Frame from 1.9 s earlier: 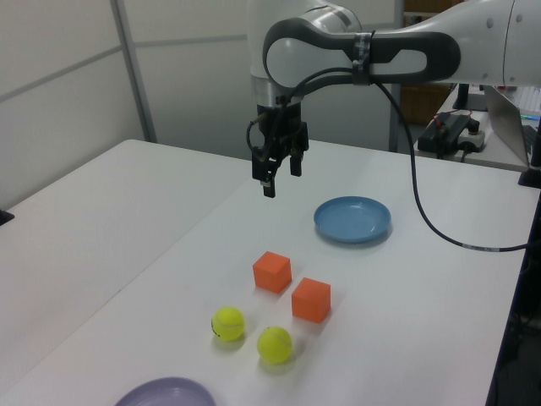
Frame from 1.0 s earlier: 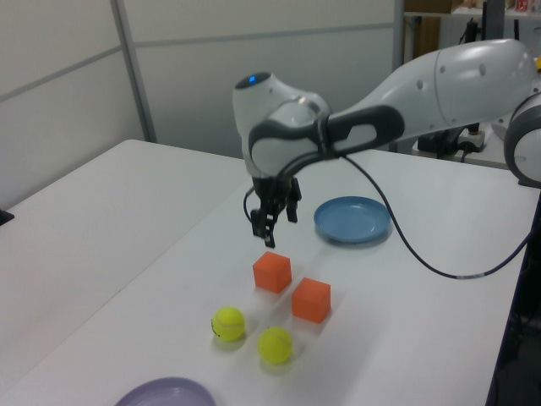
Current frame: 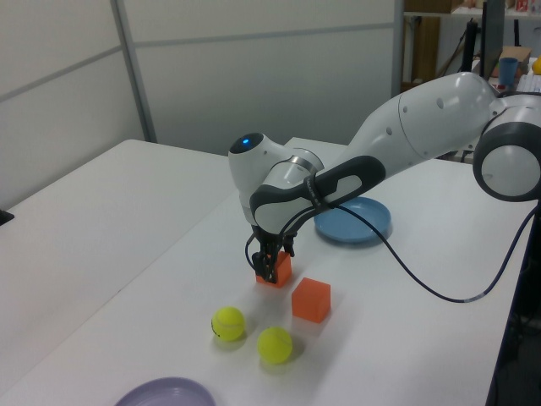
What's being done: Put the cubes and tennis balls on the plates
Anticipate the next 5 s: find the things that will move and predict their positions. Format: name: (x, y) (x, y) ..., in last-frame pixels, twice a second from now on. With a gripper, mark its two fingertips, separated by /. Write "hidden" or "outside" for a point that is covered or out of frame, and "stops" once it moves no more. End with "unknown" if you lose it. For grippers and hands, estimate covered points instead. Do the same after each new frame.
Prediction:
orange cube: (274, 268) (275, 253) (325, 197) (346, 201) (350, 217) stops
orange cube: (311, 299) (311, 299) (311, 299) (311, 299) (311, 299) (311, 299) (311, 299) (311, 299) (313, 292) (322, 222) (348, 184)
gripper: (291, 256)/(274, 282) (289, 249)/(276, 266) (338, 194)/(324, 208) (360, 197)/(348, 210) (364, 199)/(348, 217) (344, 189)/(324, 207) (302, 251)/(284, 276) (315, 278)/(301, 309) (328, 291)/(319, 316) (332, 222)/(320, 240) (361, 189)/(344, 199)

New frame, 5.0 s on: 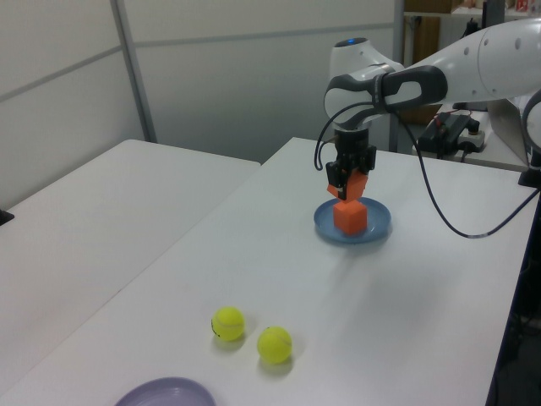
orange cube: (348, 184) (348, 188) (351, 187) (357, 192) (360, 195) (360, 195) (360, 195) (360, 195) (360, 195) hidden hidden
yellow tennis ball: (228, 323) (228, 323) (228, 323) (228, 323) (228, 323) (228, 323) (228, 323) (234, 319) (234, 319) (213, 322) (174, 390)
gripper: (361, 189)/(344, 199) (362, 196)/(344, 203) (360, 195)/(342, 202) (375, 192)/(355, 202) (372, 186)/(348, 199) (358, 157)/(332, 172) (271, 245)/(246, 267) (247, 301)/(222, 331) (244, 307)/(228, 328) (223, 308)/(206, 330) (181, 375)/(164, 404)

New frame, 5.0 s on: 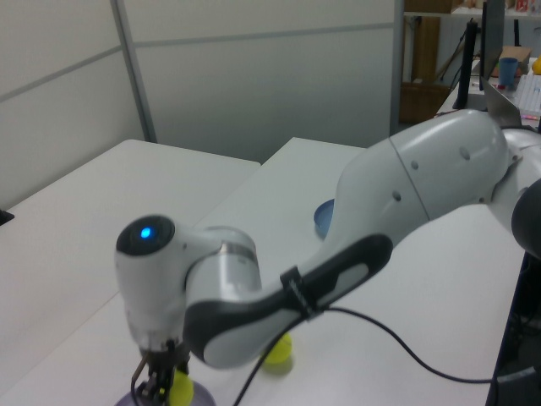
yellow tennis ball: (174, 389) (173, 401) (177, 404) (180, 404) (180, 404) (180, 404) (180, 404) (181, 404) (184, 404) (190, 402) (190, 401)
yellow tennis ball: (275, 345) (275, 345) (275, 345) (275, 345) (276, 342) (277, 340) (253, 339) (214, 337) hidden hidden hidden
gripper: (184, 371)/(166, 402) (178, 395)/outside (211, 315)/(185, 359) (261, 306)/(242, 343) (282, 319)/(265, 357) (285, 325)/(274, 351) (268, 316)/(256, 341) (209, 348)/(197, 377) (190, 391)/outside (186, 360)/outside (248, 235)/(223, 268)

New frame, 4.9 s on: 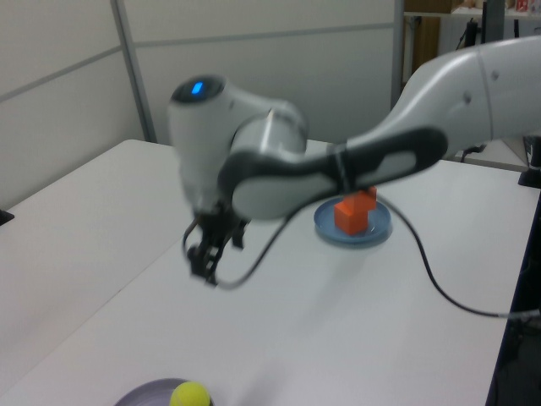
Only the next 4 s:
gripper: (238, 249)/(212, 283) (292, 196)/(265, 218) (338, 169)/(309, 188) (337, 166)/(309, 185) stops

